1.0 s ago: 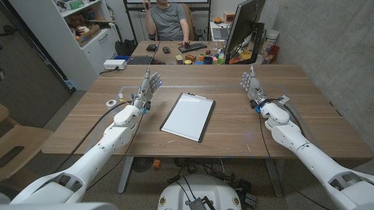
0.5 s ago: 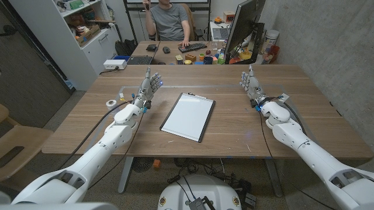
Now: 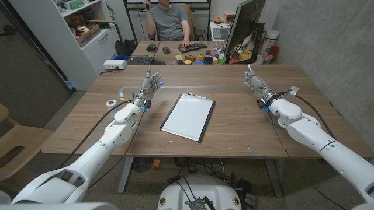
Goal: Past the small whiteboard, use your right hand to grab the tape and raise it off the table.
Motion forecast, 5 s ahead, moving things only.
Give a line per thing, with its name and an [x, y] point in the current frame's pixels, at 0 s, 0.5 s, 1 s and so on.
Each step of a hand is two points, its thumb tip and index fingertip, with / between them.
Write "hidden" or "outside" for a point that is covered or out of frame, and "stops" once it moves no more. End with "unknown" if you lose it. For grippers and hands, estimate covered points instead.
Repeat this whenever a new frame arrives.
gray duct tape roll: [278, 116] [278, 116] [278, 116] [278, 116] [278, 116] [278, 116] [280, 117] [281, 115] [284, 107] [293, 95] [306, 79]
right robot hand: [249, 64]/[245, 73] [252, 76]/[256, 82] [255, 90]/[267, 91] [259, 102]/[274, 99] [263, 113]/[276, 105] [267, 122]/[279, 110] [278, 124]/[282, 110] [282, 123]/[285, 107] [284, 116]/[288, 100] [293, 103]/[296, 87] [306, 88]/[309, 70]

